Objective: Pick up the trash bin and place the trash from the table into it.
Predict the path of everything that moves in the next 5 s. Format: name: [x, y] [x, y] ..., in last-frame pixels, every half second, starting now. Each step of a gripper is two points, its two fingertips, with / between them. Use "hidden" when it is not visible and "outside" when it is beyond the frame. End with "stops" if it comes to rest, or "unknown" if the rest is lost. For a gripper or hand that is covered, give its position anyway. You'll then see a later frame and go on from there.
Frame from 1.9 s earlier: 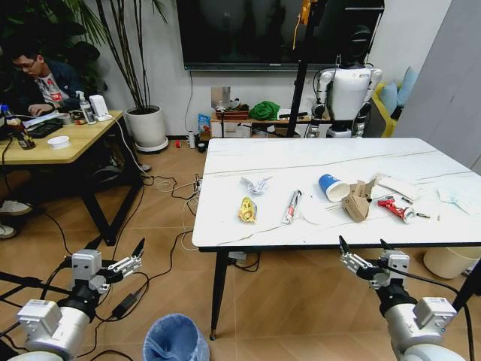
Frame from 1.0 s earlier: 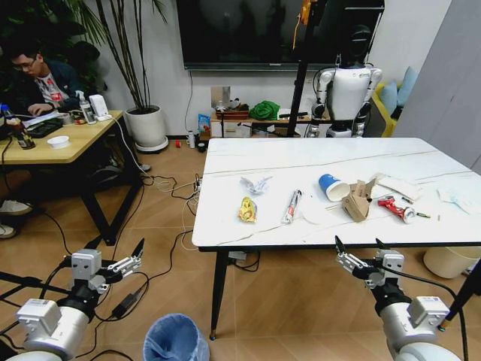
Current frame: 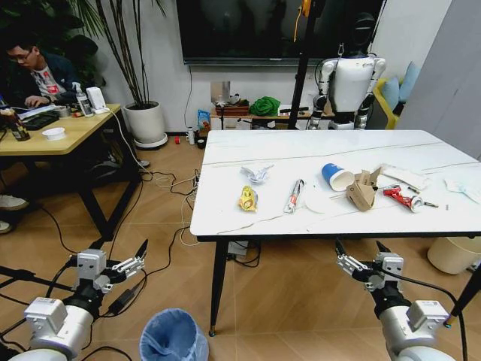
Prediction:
trash bin with blue liner: [174, 343] [174, 341] [172, 340] [172, 338] [170, 336] stops
white round plastic lid: [318, 202] [320, 197] [322, 192] [324, 186] [325, 181] stops
squeezed toothpaste tube: [295, 196] [295, 191] [297, 186] [298, 180] [299, 175] stops
yellow snack wrapper: [248, 199] [248, 194] [249, 189] [249, 183] [249, 177] stops
crumpled white paper: [257, 174] [257, 170] [258, 165] [258, 159] [259, 154] stops
robot's left gripper: [108, 235]/[145, 239] [109, 236]/[145, 240] [107, 237]/[143, 241] [105, 241]/[142, 244] [105, 242]/[142, 246] [105, 243]/[141, 247] [101, 247]/[137, 250] [98, 270]/[130, 273] [125, 301]/[151, 303] [131, 308]/[155, 309] [123, 319]/[148, 320]
robot's right gripper: [371, 238]/[336, 237] [370, 240]/[336, 238] [369, 240]/[334, 239] [365, 241]/[331, 240] [364, 242]/[330, 241] [364, 243]/[330, 242] [363, 244]/[329, 242] [358, 246]/[325, 244] [353, 246]/[322, 244] [356, 253]/[324, 251] [357, 258]/[326, 255]

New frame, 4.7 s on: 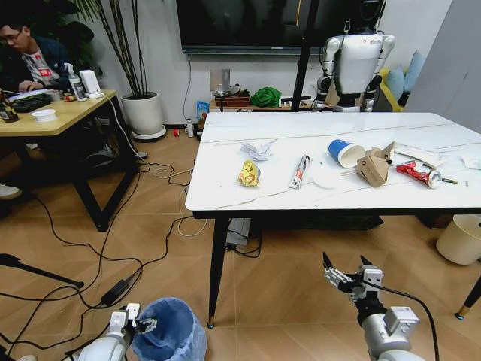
trash bin with blue liner: [169, 335] [169, 335] [169, 335] [170, 334] [174, 329] [180, 322] [192, 299] [218, 303] [230, 309] [227, 313] [223, 315]
robot's left gripper: [129, 313]/[153, 314] [124, 321]/[148, 322] [128, 322]/[149, 324] [137, 321]/[145, 322] [142, 322]/[142, 322] [150, 310]/[150, 310] [162, 278]/[162, 278] [184, 277]/[184, 277] [192, 276]/[192, 276] [184, 287]/[184, 287] [179, 289]/[180, 289]
robot's right gripper: [357, 253]/[325, 252] [358, 259]/[326, 256] [360, 259]/[328, 257] [364, 259]/[332, 256] [365, 260]/[332, 257] [368, 258]/[334, 256] [371, 256]/[337, 255] [372, 256]/[338, 255] [376, 256]/[341, 254] [384, 248]/[347, 245] [395, 243]/[356, 238]

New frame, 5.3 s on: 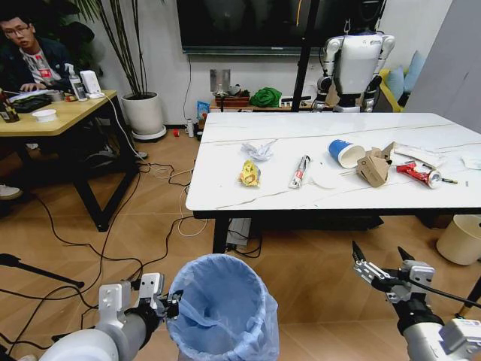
trash bin with blue liner: [222, 316] [219, 317] [221, 316] [222, 315] [222, 315] [222, 315] [223, 314] [224, 315] [221, 319] [221, 325] [223, 326]
white round plastic lid: [326, 178] [326, 178] [326, 178] [325, 182] [324, 188] [322, 194] [320, 199] [318, 205] [317, 209] stops
squeezed toothpaste tube: [300, 171] [300, 171] [300, 171] [299, 176] [298, 182] [297, 188] [296, 193] [294, 198] [293, 202] stops
yellow snack wrapper: [250, 174] [250, 174] [250, 174] [250, 179] [249, 185] [249, 191] [249, 196] [249, 201] [248, 206] stops
crumpled white paper: [259, 151] [259, 151] [259, 151] [259, 156] [258, 161] [258, 167] [257, 172] [257, 176] [257, 181] stops
robot's right gripper: [393, 245]/[354, 241] [389, 245]/[351, 241] [388, 245]/[350, 242] [387, 246]/[350, 243] [387, 246]/[349, 242] [387, 244]/[349, 241] [385, 244]/[348, 241] [385, 245]/[347, 241] [386, 244]/[348, 240] [388, 229]/[352, 224] [363, 207]/[332, 204]

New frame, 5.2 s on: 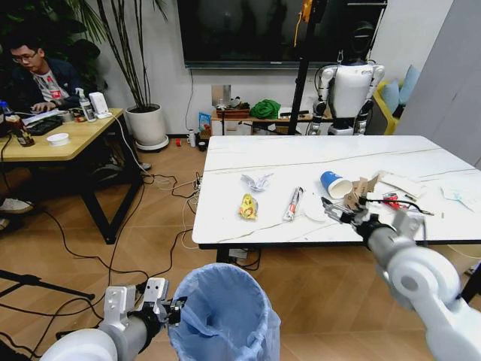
trash bin with blue liner: [224, 326] [222, 321] [225, 319] [225, 317] [225, 316] [224, 315] [225, 313] [237, 310] [250, 308] [247, 312] [241, 316]
white round plastic lid: [316, 211] [316, 211] [316, 211] [316, 211] [319, 211] [313, 200] [269, 207] [255, 243] [249, 287] [239, 312] [232, 316]
robot's left gripper: [184, 295]/[184, 296] [182, 291]/[182, 291] [184, 289]/[185, 289] [185, 287]/[185, 287] [185, 287]/[185, 287] [185, 286]/[185, 286] [184, 287]/[184, 287] [195, 281]/[195, 281] [209, 279]/[209, 279] [210, 284]/[210, 284] [197, 289]/[198, 289]
robot's right gripper: [352, 200]/[323, 196] [333, 205]/[307, 200] [338, 207]/[313, 200] [338, 211]/[318, 206] [330, 210]/[324, 208] [326, 202]/[326, 202] [288, 187]/[288, 187] [252, 238]/[252, 238] [262, 262]/[256, 265] [284, 221]/[263, 227] [304, 200]/[279, 198]

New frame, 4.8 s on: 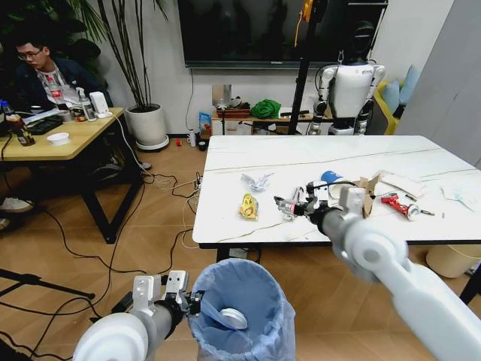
trash bin with blue liner: [242, 318] [239, 314] [236, 310] [234, 308] [230, 306] [226, 304] [226, 302] [226, 303] [225, 313] stops
white round plastic lid: [233, 319] [230, 312] [228, 307] [227, 305] [222, 304] [218, 302] [216, 300] [217, 302] [215, 310] stops
squeezed toothpaste tube: [293, 204] [293, 204] [291, 203] [284, 190] [261, 189] [227, 228] [212, 261] [202, 286] [201, 295] stops
robot's left gripper: [201, 289]/[201, 289] [197, 286]/[197, 286] [196, 281]/[196, 281] [195, 280]/[195, 280] [191, 280]/[192, 280] [184, 278]/[185, 278] [184, 275]/[184, 275] [186, 277]/[186, 277] [185, 285]/[185, 285] stops
robot's right gripper: [303, 196]/[276, 195] [301, 207]/[281, 204] [291, 207]/[284, 206] [289, 197]/[289, 197] [269, 196]/[269, 196] [233, 239]/[233, 239] [229, 263]/[224, 266] [244, 234]/[224, 247] [272, 198]/[246, 203] [257, 203]/[233, 202] [249, 204]/[237, 204]

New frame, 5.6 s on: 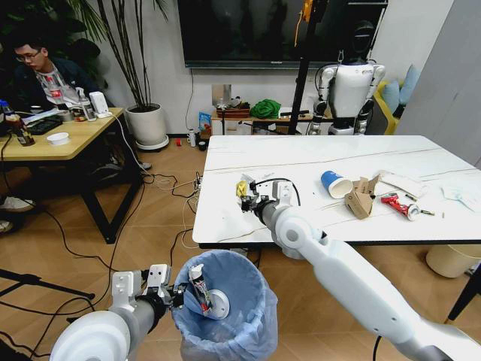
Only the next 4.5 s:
trash bin with blue liner: [225, 308] [224, 305] [222, 302] [226, 306] [229, 310] stops
white round plastic lid: [216, 305] [215, 303] [213, 301] [217, 304] [220, 308] stops
squeezed toothpaste tube: [201, 290] [200, 288] [198, 287] [202, 290] [205, 293] stops
yellow snack wrapper: [242, 194] [230, 227] [219, 260] [222, 287] [225, 313] [227, 334] stops
robot's left gripper: [185, 281]/[185, 281] [183, 280]/[183, 280] [183, 278]/[183, 278] [185, 278]/[185, 278] [187, 280]/[187, 280] [193, 287]/[193, 287] stops
robot's right gripper: [241, 194]/[241, 194] [221, 209]/[221, 209] [219, 259]/[219, 259] [225, 276]/[213, 286] [245, 223]/[219, 235] [278, 177]/[254, 176] [270, 175]/[248, 166] [276, 180]/[258, 171] [271, 180]/[264, 177] [263, 170]/[263, 170]

